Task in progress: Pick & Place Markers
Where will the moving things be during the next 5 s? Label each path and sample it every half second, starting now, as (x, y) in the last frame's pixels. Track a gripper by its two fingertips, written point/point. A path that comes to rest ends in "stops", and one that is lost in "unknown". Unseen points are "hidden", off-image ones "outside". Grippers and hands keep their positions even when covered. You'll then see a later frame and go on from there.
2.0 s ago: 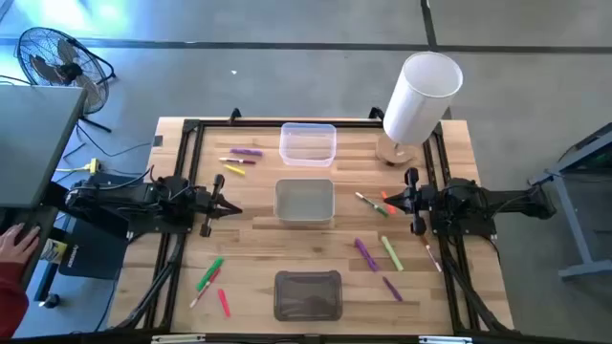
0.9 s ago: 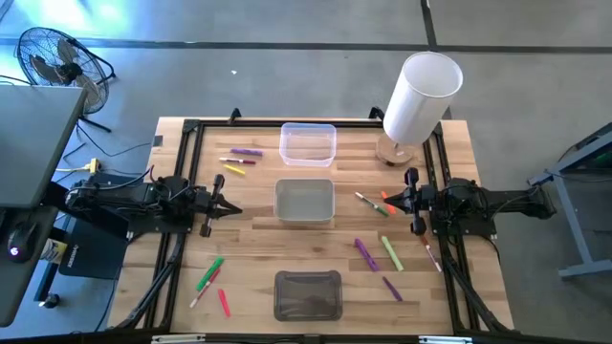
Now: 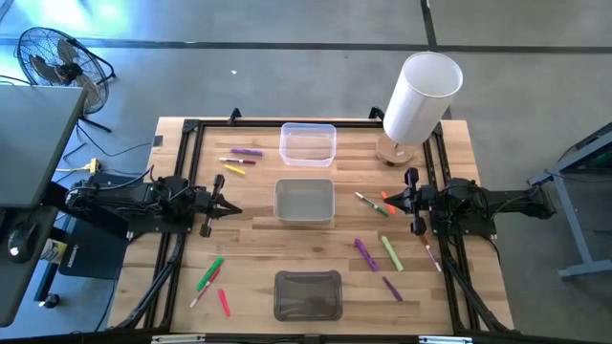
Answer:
robot's left gripper: (242, 213)/(242, 213) (242, 213)/(242, 213) (242, 212)/(242, 212) (243, 206)/(243, 206) (247, 189)/(247, 189) (250, 162)/(250, 162) (239, 166)/(245, 170) (239, 151)/(246, 158) (240, 147)/(242, 156) (240, 147)/(243, 157) (242, 152)/(243, 155)

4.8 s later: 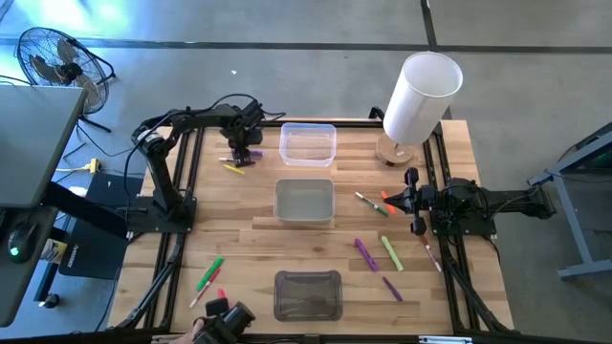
light purple marker: (246, 152) (248, 153) (254, 137) (290, 131) (302, 140) (307, 158) stops
robot's left gripper: (242, 149)/(244, 156) (244, 151)/(245, 154) (251, 139)/(252, 142) (284, 134)/(285, 137) (303, 141)/(304, 144) (297, 139)/(302, 150) (308, 144)/(311, 150) (311, 179)/(311, 179) (290, 212)/(290, 212) (287, 221)/(287, 221) (282, 223)/(282, 223)

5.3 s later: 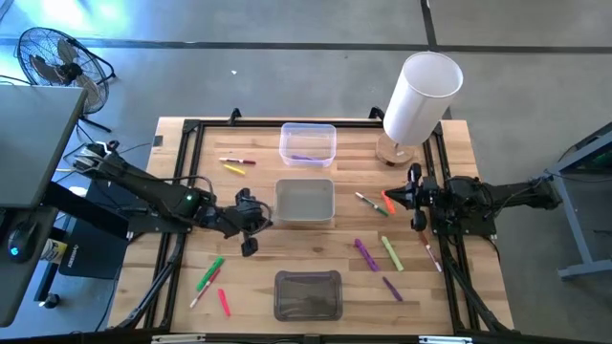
robot's left gripper: (272, 223)/(272, 223) (249, 213)/(249, 213) (237, 216)/(237, 216) stops
robot's right gripper: (386, 194)/(386, 194) (361, 198)/(361, 198) (359, 233)/(359, 233) (386, 274)/(386, 274) (393, 286)/(399, 282) (387, 293)/(394, 289) (391, 295)/(397, 292) (392, 296)/(394, 295) (398, 299)/(399, 298) (379, 292)/(381, 290) (334, 275)/(335, 273)

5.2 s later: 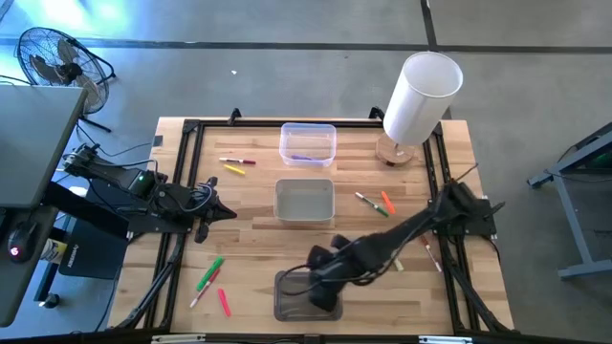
robot's left gripper: (237, 216)/(237, 216) (236, 216)/(236, 216) (236, 216)/(236, 216) (238, 207)/(238, 211) (244, 197)/(245, 205) (231, 216)/(236, 222) (215, 267)/(222, 272) (197, 294)/(204, 298) (192, 301)/(199, 305) stops
robot's right gripper: (321, 279)/(321, 277) (315, 296)/(318, 289) (318, 281)/(319, 278) (336, 250)/(337, 250) (360, 228)/(360, 228) (372, 206)/(372, 206) (373, 208)/(373, 208) (372, 204)/(372, 204) stops

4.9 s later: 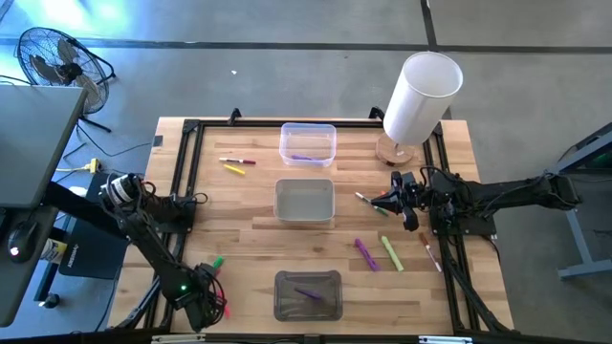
white marker with pink cap: (205, 288) (208, 290) (208, 293) (208, 293) (208, 292) (209, 288) (210, 283) (241, 250) (286, 204) (300, 199) (302, 203)
robot's left gripper: (194, 300)/(202, 304) (200, 306)/(201, 307) (202, 310)/(202, 310) (203, 307)/(205, 309) (206, 305)/(207, 306) (208, 303)/(209, 303) (206, 300)/(207, 301) (236, 261)/(237, 261) (282, 208)/(283, 209) (290, 203)/(290, 205) (289, 200)/(290, 207)
robot's right gripper: (372, 203)/(372, 203) (372, 203)/(372, 203) (372, 204)/(372, 204) (372, 204)/(372, 204) (372, 204)/(372, 204) (372, 205)/(372, 205) (372, 206)/(372, 206) (373, 207)/(373, 207) (372, 203)/(372, 203) (371, 193)/(371, 193) (371, 189)/(371, 189)

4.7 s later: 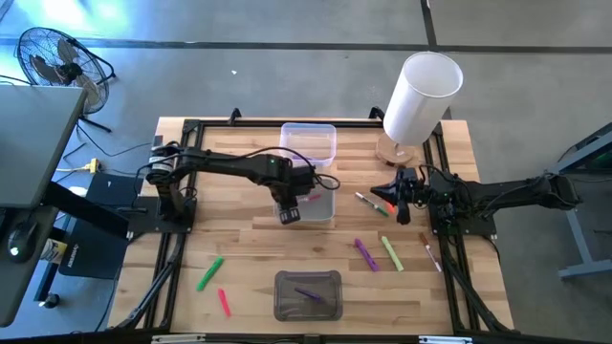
robot's left gripper: (291, 201)/(292, 206) (288, 190)/(289, 197) (283, 196)/(283, 196) (259, 217)/(259, 217) (234, 209)/(234, 209) (227, 200)/(227, 200) (227, 201)/(227, 201) (227, 201)/(227, 201) (227, 201)/(227, 201) (234, 197)/(234, 197) (239, 200)/(239, 200)
robot's right gripper: (371, 190)/(371, 190) (371, 189)/(371, 189) (371, 189)/(371, 189) (371, 189)/(371, 189) (374, 172)/(374, 172) (384, 179)/(385, 178) (388, 196)/(395, 193) (385, 200)/(392, 198) (388, 203)/(391, 202) (389, 198)/(390, 198) (379, 189)/(380, 188)

